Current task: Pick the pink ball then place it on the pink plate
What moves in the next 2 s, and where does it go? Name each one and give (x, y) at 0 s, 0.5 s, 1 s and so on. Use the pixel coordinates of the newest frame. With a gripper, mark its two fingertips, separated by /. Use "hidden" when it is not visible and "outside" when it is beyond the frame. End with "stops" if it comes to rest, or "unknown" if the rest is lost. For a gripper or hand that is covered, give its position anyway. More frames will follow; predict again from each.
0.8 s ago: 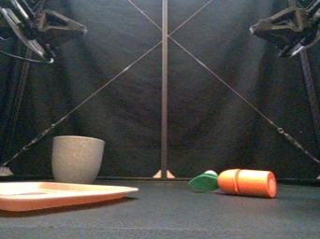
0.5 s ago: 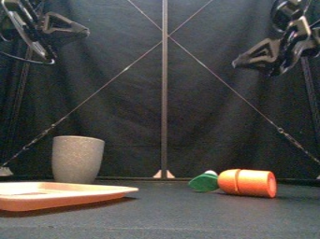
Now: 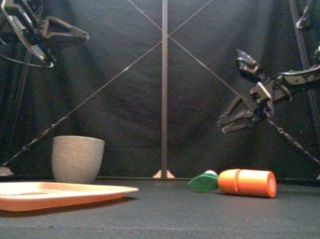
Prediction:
pink ball: (210, 179) hidden hidden (271, 180) (275, 180)
left gripper: (89, 35)/(87, 38) (87, 42)/(86, 45) (85, 48)/(84, 51) stops
right gripper: (223, 131)/(218, 124) (210, 156)/(205, 151) (208, 171)/(204, 166) (245, 150)/(242, 143) (266, 145)/(264, 135)

